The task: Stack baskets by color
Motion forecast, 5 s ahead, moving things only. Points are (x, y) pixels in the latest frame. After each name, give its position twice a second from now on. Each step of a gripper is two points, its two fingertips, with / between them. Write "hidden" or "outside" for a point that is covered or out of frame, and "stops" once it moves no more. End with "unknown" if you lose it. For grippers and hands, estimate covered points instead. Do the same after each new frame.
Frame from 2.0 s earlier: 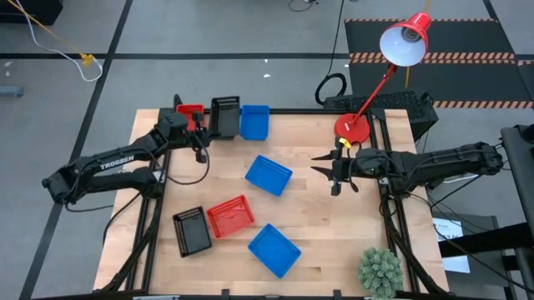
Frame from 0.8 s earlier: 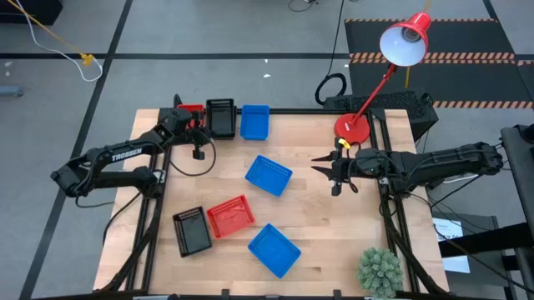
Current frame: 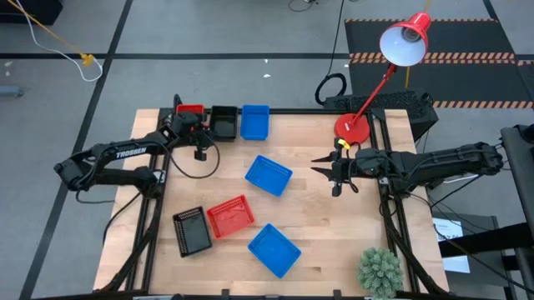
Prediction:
blue plastic basket: (269, 175) (269, 175) (269, 175) (269, 175) (269, 175) (269, 175) (269, 175) (270, 167) (265, 144) (258, 113) (255, 94)
robot's left gripper: (217, 133)/(217, 136) (217, 127)/(219, 134) (225, 145)/(225, 148) (225, 142)/(226, 143) stops
robot's right gripper: (311, 167)/(312, 161) (311, 166)/(312, 161) (312, 165)/(312, 160) (311, 165)/(312, 160) (303, 177)/(302, 172) (285, 200)/(282, 191) (285, 191)/(281, 185) (283, 183)/(282, 182) (269, 158)/(269, 158) (261, 128)/(262, 127) (256, 107)/(257, 107)

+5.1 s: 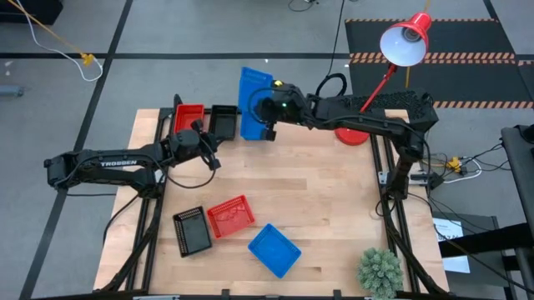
blue plastic basket: (255, 90) (254, 101) (254, 112) (254, 115) (255, 116) (255, 118) stops
robot's left gripper: (224, 138)/(225, 139) (224, 139)/(224, 140) (223, 139)/(224, 140) (223, 139)/(224, 140) (223, 139)/(224, 140) (223, 139)/(224, 140) (223, 139)/(224, 140) (223, 139)/(224, 140) (226, 150)/(226, 152) (226, 187)/(226, 189) (227, 213)/(225, 223)
robot's right gripper: (255, 108)/(255, 107) (250, 123)/(250, 122) (253, 126)/(253, 125) (253, 129)/(253, 128) (254, 129)/(254, 129) (253, 131)/(254, 128) (252, 132)/(253, 126) (262, 142)/(262, 136) (282, 169)/(282, 162) (302, 179)/(302, 172) (304, 177)/(304, 170)

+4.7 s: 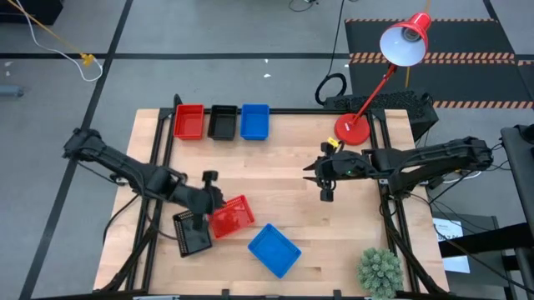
red plastic basket: (230, 216) (230, 216) (230, 216) (230, 216) (232, 215) (237, 213) (237, 213) (236, 212) (234, 203) (229, 188) (212, 154)
robot's left gripper: (226, 203)/(225, 206) (228, 220)/(226, 232) (220, 228)/(217, 237) (220, 228)/(216, 235) (227, 231)/(226, 239) (240, 227)/(239, 234) (228, 227)/(224, 234) (227, 225)/(221, 234) (228, 224)/(228, 224) (230, 210)/(229, 210) (208, 173)/(208, 173)
robot's right gripper: (303, 177)/(304, 170) (305, 178)/(306, 171) (304, 188)/(304, 181) (304, 191)/(304, 184) (304, 191)/(304, 184) (304, 192)/(304, 185) (304, 192)/(304, 185) (304, 192)/(304, 185) (304, 192)/(304, 185) (303, 189)/(302, 182) (302, 178)/(301, 171)

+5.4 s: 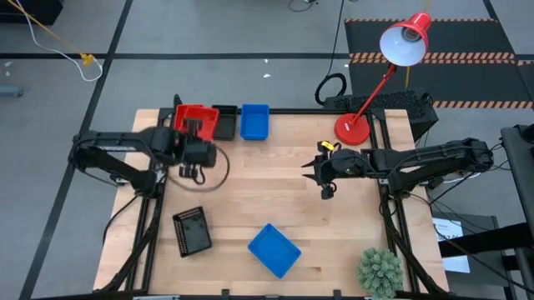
red plastic basket: (199, 127) (193, 116) (189, 113) (187, 114) (188, 119) stops
robot's left gripper: (201, 144)/(201, 144) (195, 129)/(195, 129) (193, 126)/(193, 126) (192, 127)/(192, 127) (192, 127)/(192, 128) (190, 123)/(191, 130) (193, 126)/(196, 137) (210, 164)/(211, 170) (209, 211)/(210, 219) (204, 242)/(205, 253) (199, 241)/(201, 255)
robot's right gripper: (302, 174)/(302, 167) (303, 174)/(303, 167) (303, 174)/(303, 167) (304, 173)/(303, 166) (303, 170)/(303, 163) (303, 170)/(303, 163) (303, 170)/(303, 163) (299, 178)/(298, 171) (302, 204)/(301, 196) (299, 210)/(298, 203) (301, 228)/(300, 220)

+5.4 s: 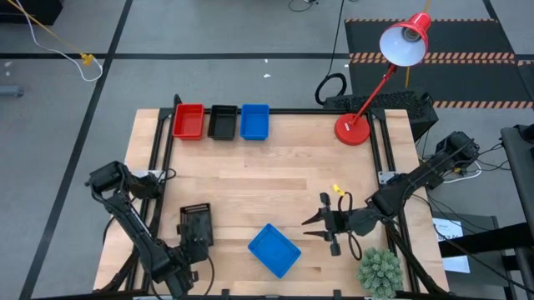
black plastic basket: (197, 226) (203, 218) (208, 211) (215, 199) (222, 166) (221, 135) (222, 124) (224, 112) (223, 117) (223, 122) (223, 122)
robot's left gripper: (201, 246)/(201, 247) (204, 245)/(204, 245) (205, 243)/(205, 244) (213, 220)/(213, 220) (220, 186)/(219, 187) (220, 150)/(220, 151) (224, 127)/(224, 128) (224, 126)/(224, 127) (221, 129)/(221, 131) stops
robot's right gripper: (303, 231)/(302, 223) (302, 228)/(302, 220) (303, 229)/(302, 221) (303, 228)/(301, 220) (300, 222)/(299, 215) (297, 213)/(297, 205) stops

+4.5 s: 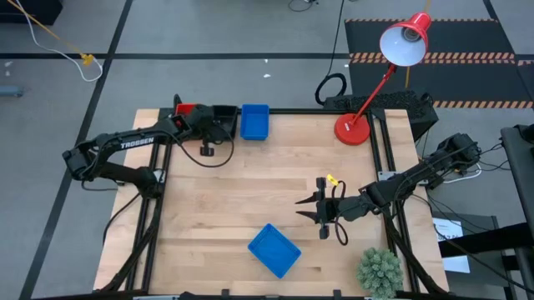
blue plastic basket: (275, 250) (275, 250) (275, 250) (275, 250) (275, 250) (275, 250) (275, 250) (275, 244) (276, 236) (273, 219) (270, 206)
robot's left gripper: (220, 129)/(220, 132) (221, 125)/(221, 133) (221, 127)/(222, 132) (223, 133)/(223, 133) (227, 139)/(227, 139) (230, 154)/(230, 155) (230, 167)/(230, 168) stops
robot's right gripper: (296, 210)/(296, 202) (296, 210)/(296, 202) (296, 210)/(296, 202) (296, 210)/(296, 202) (299, 233)/(296, 225) (292, 265)/(289, 257) (291, 267)/(288, 260) (290, 260)/(289, 258) (289, 258)/(287, 253) (284, 245)/(283, 245) (275, 207)/(275, 207)

